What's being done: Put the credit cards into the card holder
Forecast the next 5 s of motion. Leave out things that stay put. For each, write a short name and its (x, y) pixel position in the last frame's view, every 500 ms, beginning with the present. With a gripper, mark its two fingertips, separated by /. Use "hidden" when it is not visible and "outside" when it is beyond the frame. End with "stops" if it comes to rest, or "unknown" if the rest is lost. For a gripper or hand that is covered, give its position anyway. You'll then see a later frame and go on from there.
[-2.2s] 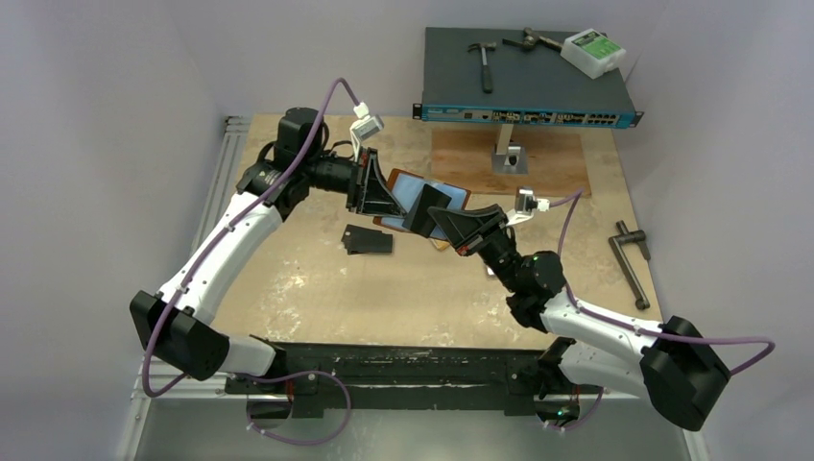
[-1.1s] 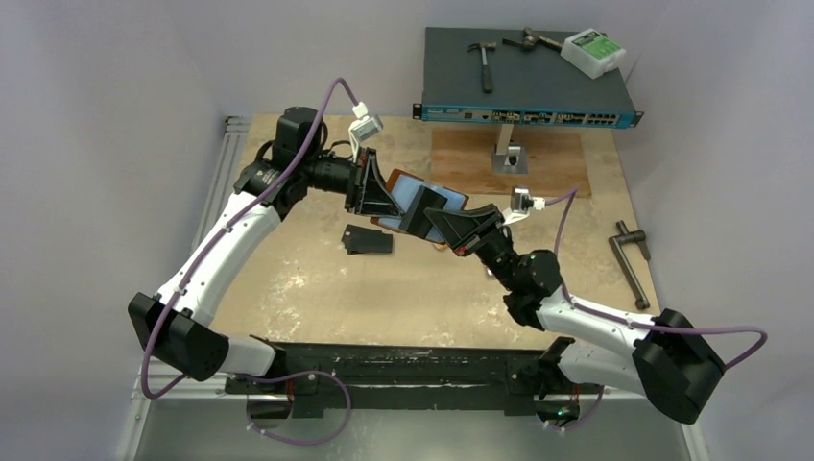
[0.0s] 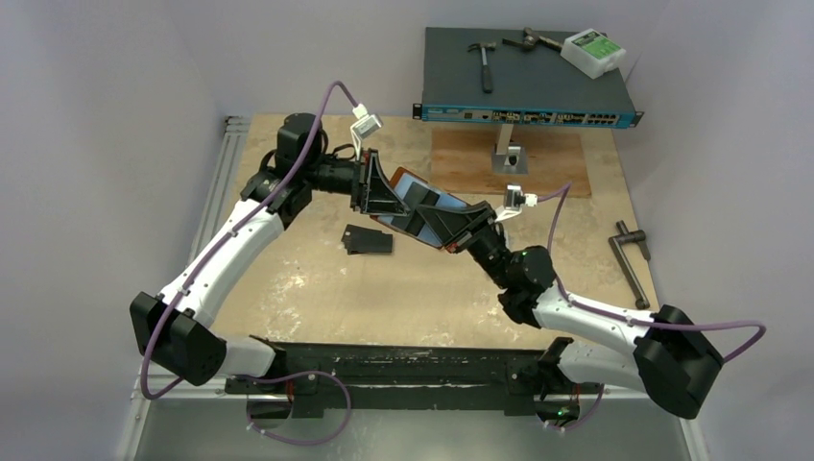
brown card holder with blue sleeves: (421, 210) (417, 209) (419, 233) (422, 268) (419, 289) stops
black credit card: (415, 209) (412, 208) (415, 232) (418, 265) (415, 285) (415, 287) (414, 287) (411, 286) stops
robot's left gripper: (411, 209)/(411, 211) (410, 208)/(410, 208) (403, 221)/(404, 221) (421, 269)/(422, 269) (404, 285)/(415, 284) (381, 272)/(393, 275) (381, 275)/(391, 279) stops
robot's right gripper: (419, 204)/(419, 204) (417, 207)/(419, 203) (419, 213)/(433, 212) (432, 235)/(450, 237) (425, 266)/(434, 267) (418, 285)/(421, 285) (418, 294)/(420, 294) (419, 293)/(420, 292) (415, 291)/(416, 291) (410, 286)/(412, 286) (417, 294)/(418, 294)

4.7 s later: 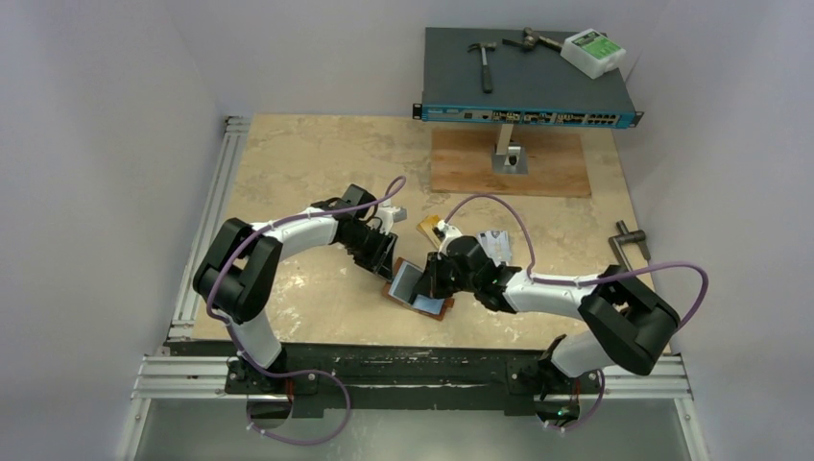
robot's left gripper: (386, 276)/(393, 279) (385, 276)/(391, 279) (388, 275)/(395, 278) (388, 276)/(394, 279) (383, 263)/(390, 266) (400, 255)/(406, 259) (394, 265)/(401, 269) (392, 272)/(398, 276) (384, 262)/(393, 268) (378, 233)/(391, 244) (359, 180)/(381, 204)
robot's right gripper: (414, 288)/(415, 288) (418, 293)/(419, 293) (412, 287)/(413, 287) (415, 281)/(416, 281) (420, 280)/(422, 280) (420, 279)/(422, 279) (418, 277)/(419, 277) (414, 274)/(415, 274) (411, 269)/(416, 268) (423, 271)/(432, 271) (439, 211)/(463, 216)

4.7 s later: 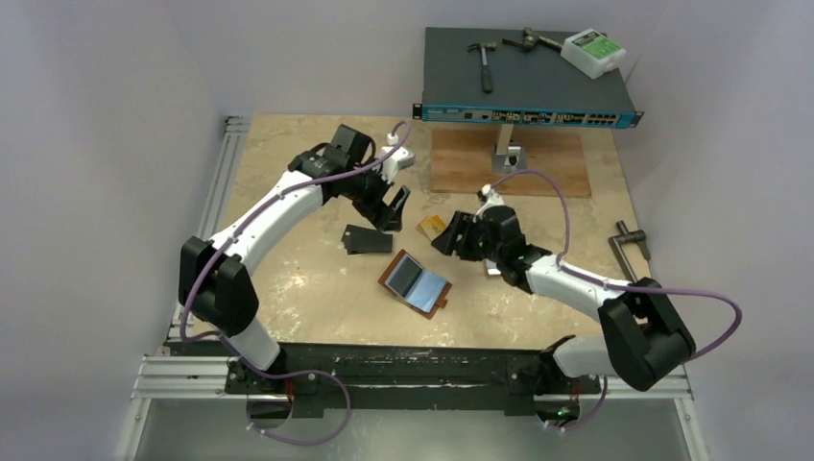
robot's left gripper: (380, 206)/(400, 227) (383, 199)/(396, 233) (411, 199)/(419, 233) (422, 192)/(430, 226) (425, 202)/(426, 237) (426, 203)/(426, 238) (431, 197)/(431, 233) (432, 200)/(429, 235) (440, 199)/(434, 234) (444, 198)/(439, 233) (417, 197)/(417, 232)
robot's right gripper: (434, 242)/(452, 245) (437, 213)/(461, 219) (436, 220)/(459, 225) (435, 218)/(452, 222) (434, 219)/(447, 223) (434, 225)/(446, 230) (434, 225)/(446, 230) (434, 226)/(445, 231) (435, 226)/(446, 232) (439, 229)/(447, 233) (436, 221)/(452, 225)

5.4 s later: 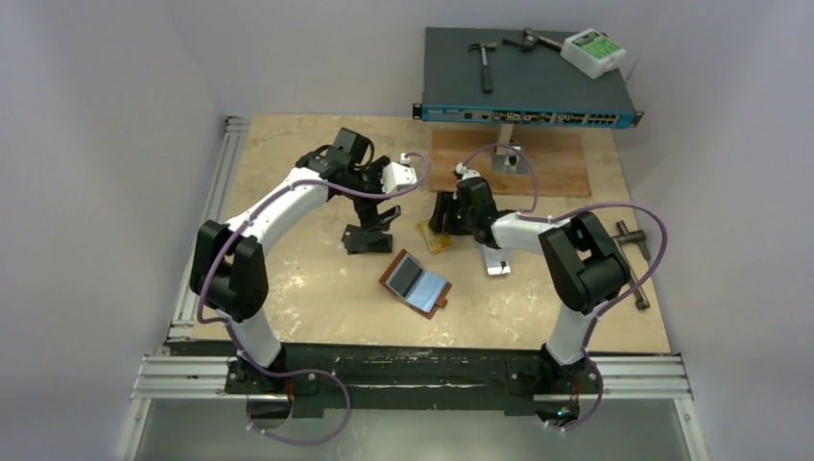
gold credit card: (435, 236) (435, 236) (441, 237) (442, 237) (443, 238) (445, 239) (450, 242) (459, 238) (437, 227) (415, 213) (405, 206)
robot's left gripper: (383, 195)/(389, 229) (372, 198)/(381, 231) (369, 205)/(379, 236) (369, 207)/(379, 238) (369, 207)/(380, 238) (369, 210)/(380, 240) (370, 211)/(381, 241) (374, 212)/(386, 240) (392, 223)/(404, 232) (398, 220)/(405, 215) (395, 210)/(398, 206)
robot's right gripper: (431, 224)/(449, 225) (438, 224)/(445, 224) (447, 228)/(453, 229) (445, 229)/(463, 233) (441, 231)/(457, 234) (448, 234)/(457, 236) (458, 237)/(462, 238) (463, 230)/(465, 230) (446, 210)/(447, 211) (420, 204)/(420, 204) (414, 196)/(415, 196)

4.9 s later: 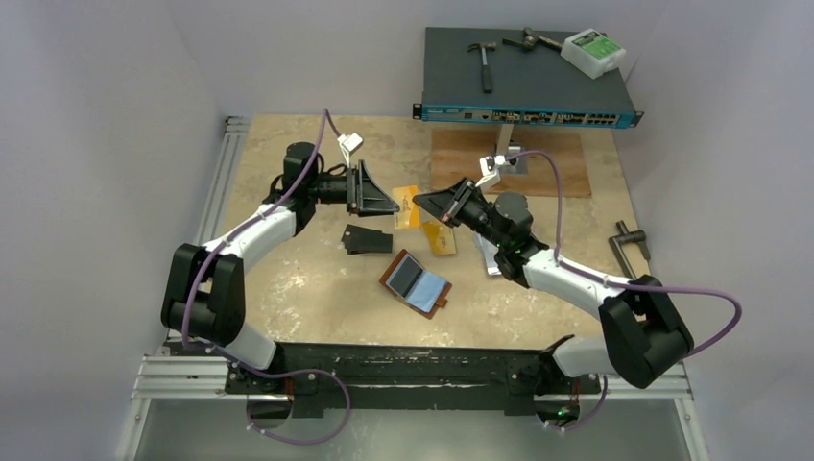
gold credit card: (406, 206) (399, 205) (397, 206) (402, 217) (440, 288) (451, 305) stops
robot's left gripper: (395, 210)/(398, 207) (394, 205)/(394, 204) (392, 204)/(392, 204) (387, 207)/(392, 203) (389, 261)/(400, 262) (389, 268)/(400, 270) stops
robot's right gripper: (415, 197)/(416, 197) (410, 196)/(410, 196) (401, 204)/(402, 204) (404, 215)/(404, 215) (441, 286)/(443, 286) (453, 303)/(454, 304) stops

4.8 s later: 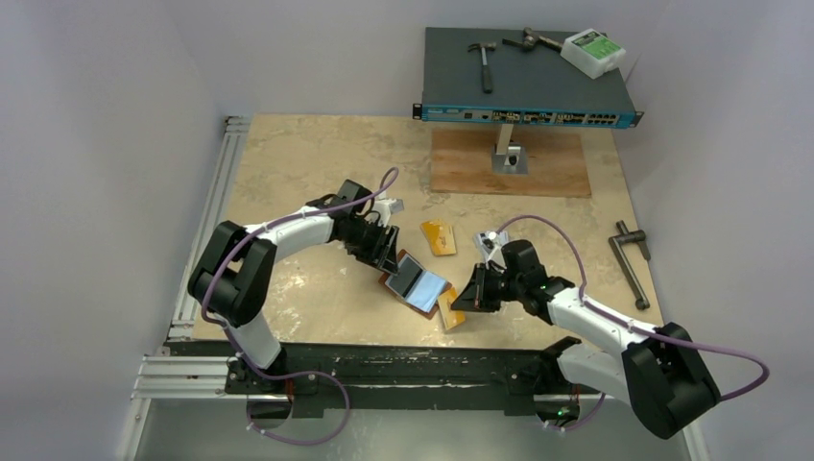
gold credit card: (452, 309) (449, 306) (450, 307) (449, 307) (448, 307) (448, 307) (448, 307) (447, 307) (440, 296) (427, 285) (421, 285)
robot's right gripper: (452, 306)/(453, 306) (449, 303)/(450, 303) (451, 304)/(452, 304) (450, 305)/(451, 305) (448, 304)/(449, 304) (448, 304)/(449, 304) (448, 304)/(449, 304) (447, 305)/(448, 305) (440, 293)/(441, 294) (426, 283)/(427, 283) (419, 276)/(420, 277)

